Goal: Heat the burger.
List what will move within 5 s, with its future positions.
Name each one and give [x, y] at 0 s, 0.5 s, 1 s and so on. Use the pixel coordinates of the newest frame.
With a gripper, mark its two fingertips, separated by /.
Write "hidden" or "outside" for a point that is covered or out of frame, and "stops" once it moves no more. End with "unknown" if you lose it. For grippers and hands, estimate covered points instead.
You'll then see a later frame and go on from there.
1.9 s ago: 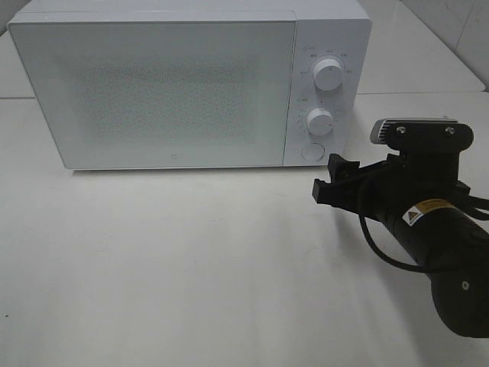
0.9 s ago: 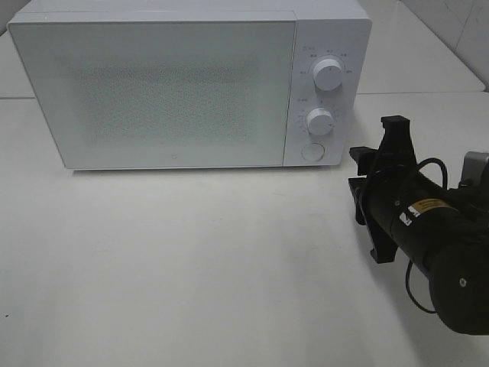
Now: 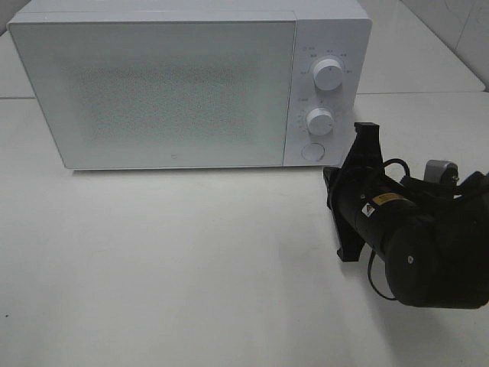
white microwave door: [157, 92] [157, 92] [157, 92] [157, 92] [157, 92] [157, 92] [150, 117] [122, 155] [102, 170] stops
right gripper: [325, 169]/[325, 174] [318, 157]/[318, 162] [311, 150]/[311, 154] [310, 148]/[310, 153] [310, 148]/[310, 152] [309, 148]/[309, 152] [307, 147]/[307, 151] [308, 144]/[308, 149] [306, 148]/[306, 153] [305, 160]/[306, 165] [304, 184]/[306, 189]

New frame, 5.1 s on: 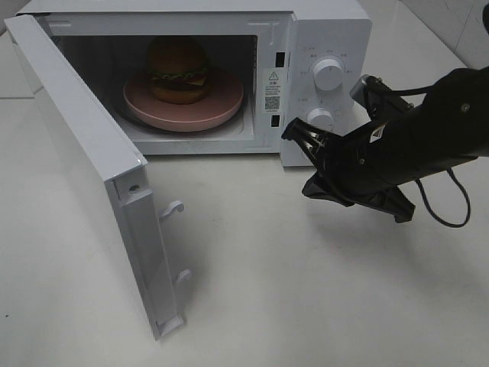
right gripper: [303, 189]/[306, 193] [304, 209]/[310, 218] [311, 217]/[322, 233] [318, 198]/[329, 227] [315, 153]/[327, 199] [285, 129]/[295, 181] [247, 111]/[256, 165] [220, 104]/[228, 157] [202, 102]/[210, 154] [193, 97]/[200, 148] [196, 98]/[200, 137]

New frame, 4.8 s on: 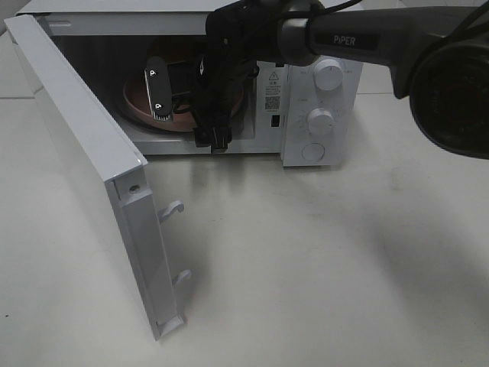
pink plate: [183, 99] [183, 98] [190, 94] [189, 97] [173, 110] [175, 111] [189, 135] [216, 150] [248, 157] [301, 183] [379, 179]
burger: [179, 70] [180, 68] [190, 64] [187, 66] [167, 79] [167, 76] [176, 98] [204, 109] [233, 113] [278, 131] [355, 120]
right gripper: [191, 92]/[197, 143] [203, 109]/[205, 127] [205, 109]/[206, 119] [208, 112]/[209, 119] [200, 122]/[202, 129] [212, 122]/[215, 129] [231, 144]/[233, 151] [269, 161]/[271, 168] [306, 176]/[309, 184] [352, 229]/[363, 244] [424, 231]/[435, 249]

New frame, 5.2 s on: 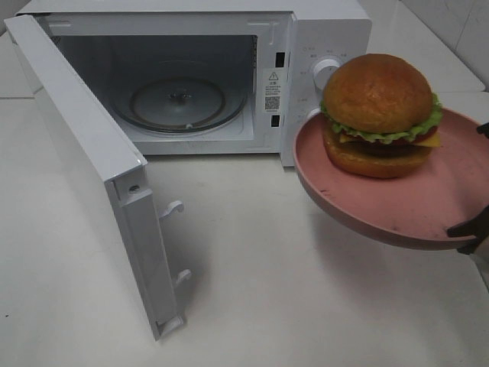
pink plate: [405, 177] [471, 173] [487, 169] hidden hidden hidden hidden hidden hidden hidden [487, 256]
burger: [380, 116] [465, 120] hidden hidden hidden hidden hidden hidden hidden hidden hidden
right gripper: [449, 232]/[458, 250] outside outside outside outside [487, 256]/[487, 266] [487, 262]/[487, 273] [487, 269]/[487, 281] [487, 263]/[487, 279] [487, 232]/[487, 254] [487, 212]/[487, 234]

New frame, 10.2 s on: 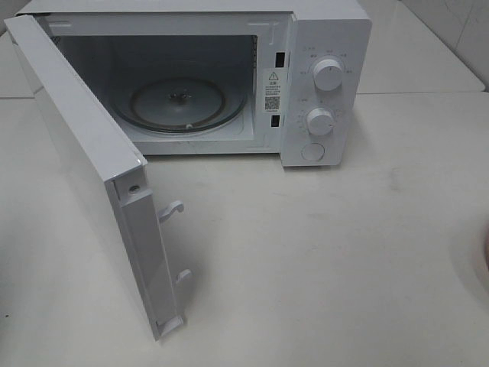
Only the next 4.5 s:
white microwave door: [99, 171] [99, 171] [99, 171] [125, 150] [153, 116] [158, 97] [157, 92] stops
left gripper: outside outside [35, 130]/[37, 174] [70, 123]/[77, 161] [121, 103]/[141, 132] [173, 93]/[208, 114] [203, 91]/[243, 107] [226, 113]/[267, 133] [207, 161]/[234, 181] [92, 148]/[115, 191]

